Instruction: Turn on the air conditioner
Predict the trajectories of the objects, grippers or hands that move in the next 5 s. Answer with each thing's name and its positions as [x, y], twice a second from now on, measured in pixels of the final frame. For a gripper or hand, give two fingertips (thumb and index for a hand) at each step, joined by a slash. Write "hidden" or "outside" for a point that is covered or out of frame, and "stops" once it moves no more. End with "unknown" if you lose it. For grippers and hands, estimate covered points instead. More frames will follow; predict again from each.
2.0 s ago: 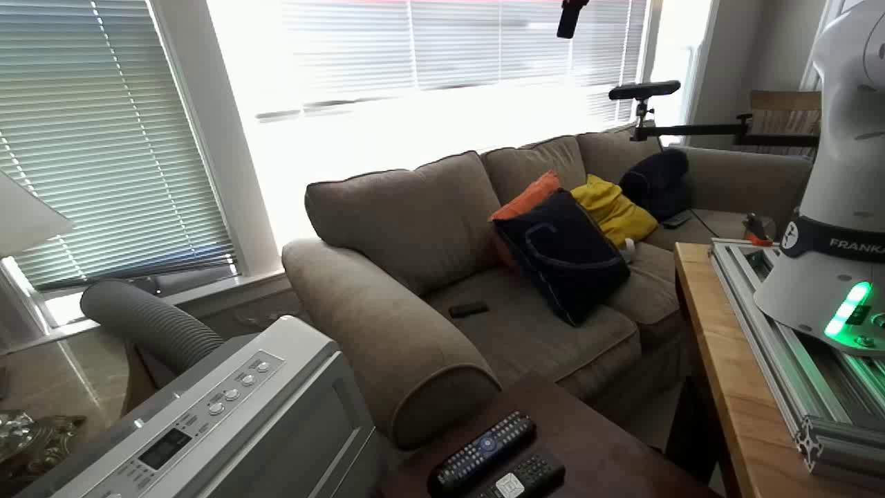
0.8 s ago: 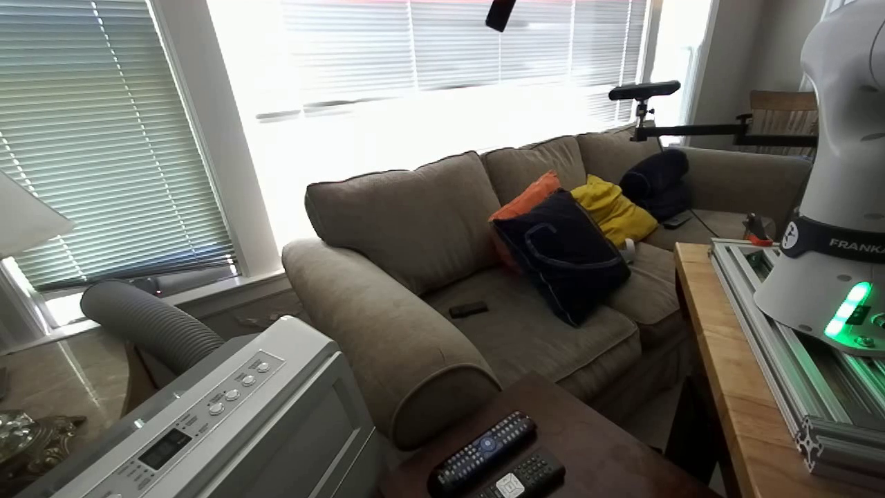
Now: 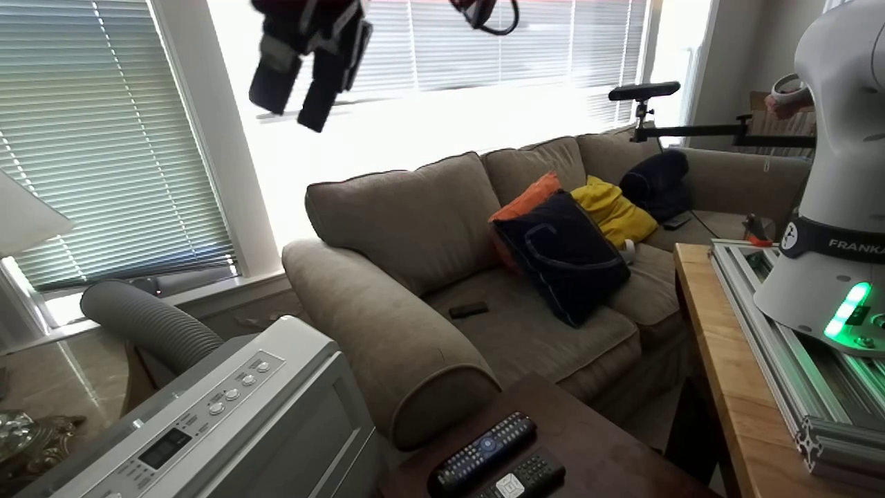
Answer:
robot gripper: [265, 109]/[310, 129] [90, 208]/[180, 198] [75, 216]/[170, 203] [48, 284]/[130, 254] [21, 352]/[89, 305] [3, 397]/[62, 339] outside outside outside outside outside
human hand: [776, 95]/[767, 104] [748, 104]/[737, 112] outside outside outside [776, 132]/[768, 137] [774, 140]/[766, 147] [772, 149]/[764, 156] [767, 156]/[759, 163] [760, 162]/[752, 169] [753, 169]/[744, 175]

